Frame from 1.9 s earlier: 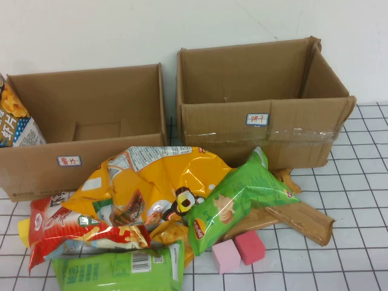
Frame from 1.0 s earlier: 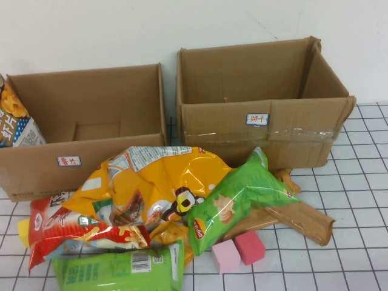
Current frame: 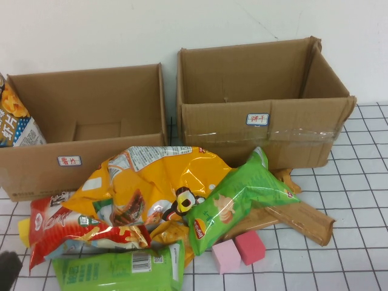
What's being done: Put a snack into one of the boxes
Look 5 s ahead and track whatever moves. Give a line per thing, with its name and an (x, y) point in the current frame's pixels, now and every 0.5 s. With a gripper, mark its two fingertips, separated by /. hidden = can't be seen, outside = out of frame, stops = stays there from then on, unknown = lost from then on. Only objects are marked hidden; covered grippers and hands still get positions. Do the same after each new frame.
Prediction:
large yellow chip bag: (152, 186) (152, 186) (152, 186) (161, 163) (171, 140) (163, 112) (127, 75) (105, 67) (102, 100) (100, 120) (100, 120)
robot's left gripper: (11, 261)/(11, 261) (59, 196)/(92, 241) (105, 167)/(137, 204) (121, 166)/(152, 195) (136, 177)/(138, 178) (100, 85)/(102, 86) (48, 64)/(50, 64) (47, 55)/(80, 65) outside (21, 202)/(21, 202) (9, 236)/(9, 236)
robot's right gripper: outside outside outside outside outside outside outside outside outside outside (363, 190)/(363, 190)

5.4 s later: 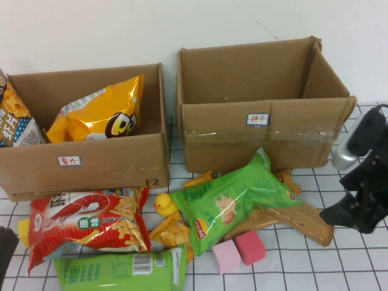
long brown snack packet: (299, 217) (299, 217) (299, 217) (301, 217) (335, 186) (331, 86) hidden hidden hidden hidden hidden
robot's left gripper: (9, 236)/(9, 236) (9, 236)/(9, 236) (9, 236)/(9, 236) (9, 236)/(9, 236) (10, 236)/(10, 237) (6, 235)/(6, 235) (6, 235)/(6, 235) (6, 235)/(6, 235) (8, 236)/(8, 236) (24, 241)/(24, 242) (25, 242)/(25, 242)
robot's right gripper: (327, 217)/(344, 188) (310, 225)/(328, 196) (299, 236)/(315, 209) (299, 239)/(308, 221) (345, 222)/(358, 203) (332, 82)/(356, 65) (293, 78)/(322, 66) (298, 18)/(323, 4) (296, 82)/(296, 82) (217, 192)/(217, 192) (163, 225)/(174, 200)

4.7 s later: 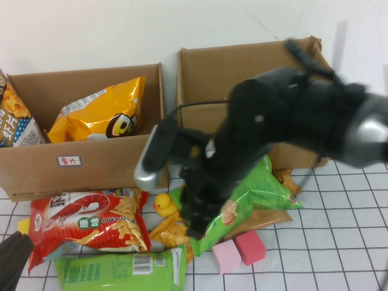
small orange snack packet: (175, 238) (175, 238) (178, 244) (176, 238) (162, 164) (241, 64) hidden hidden hidden hidden hidden
green Lay's chip bag: (232, 202) (232, 202) (239, 202) (244, 196) (244, 209) stops
green snack bag with barcode: (121, 275) (121, 275) (124, 276) (118, 277) (113, 276) stops
robot's right gripper: (187, 212)/(189, 205) (161, 235)/(173, 211) (168, 248)/(181, 225) (174, 252)/(183, 235) (146, 165)/(158, 148) (228, 58)/(245, 45) (260, 67)/(280, 59) outside outside outside outside

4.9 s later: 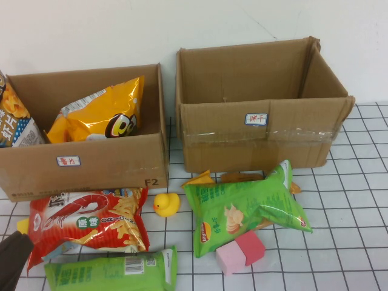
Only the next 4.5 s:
robot's left gripper: (24, 242)/(24, 242) (24, 242)/(24, 242) (24, 242)/(24, 242) (24, 242)/(24, 242) (7, 236)/(7, 236) outside outside outside stops

